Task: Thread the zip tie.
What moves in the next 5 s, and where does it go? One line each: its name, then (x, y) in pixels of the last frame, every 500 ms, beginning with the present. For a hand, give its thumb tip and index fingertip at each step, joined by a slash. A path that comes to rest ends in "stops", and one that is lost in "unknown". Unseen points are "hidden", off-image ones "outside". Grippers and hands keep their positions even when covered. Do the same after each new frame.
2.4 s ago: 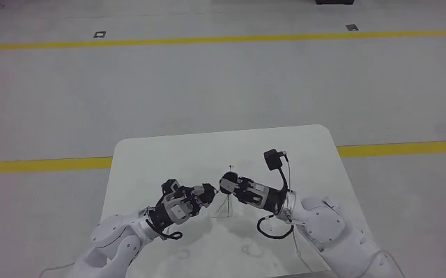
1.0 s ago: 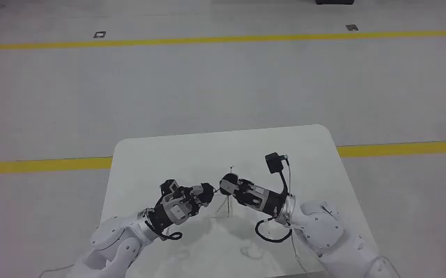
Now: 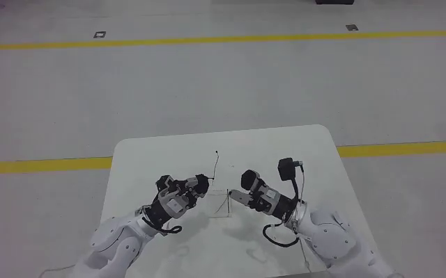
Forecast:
black zip tie: (201, 181) (198, 178) (193, 174) (194, 174) (196, 174) (200, 175) (201, 176) (203, 178) stops
thin black zip tie: (215, 167) (210, 163) (202, 156) (202, 155) (204, 158) (208, 160) (210, 161) (211, 163) (212, 164) (212, 166) (212, 168)
left robot hand: (197, 180)/(205, 179) (194, 177)/(201, 175) (190, 173)/(197, 171) (191, 173)/(197, 170) (193, 174)/(200, 171) (195, 175)/(202, 172) (197, 176)/(203, 172) (199, 177)/(205, 174) stops
right robot hand: (229, 193)/(245, 183) (238, 183)/(241, 181) (256, 169)/(237, 185) (261, 167)/(233, 187) (259, 158)/(225, 183) (244, 158)/(216, 181) (232, 162)/(214, 179) (228, 165)/(214, 178) (223, 169)/(216, 177) (218, 174)/(218, 178) (218, 176)/(219, 180)

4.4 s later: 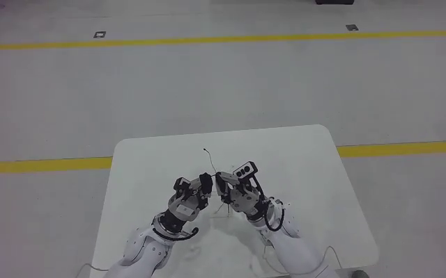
thin black zip tie: (212, 165) (212, 167) (214, 175) (217, 182) (217, 186) (215, 186) (213, 186) (211, 186) (211, 186) (210, 186) (205, 181)
right robot hand: (218, 174)/(218, 178) (218, 176)/(219, 179) (218, 179)/(219, 182) (219, 182)/(220, 186) (228, 180)/(224, 187) (243, 175)/(231, 186) (257, 169)/(237, 185) (271, 165)/(246, 183) (284, 161)/(257, 179) (297, 158)/(268, 175) (306, 155)/(277, 172)

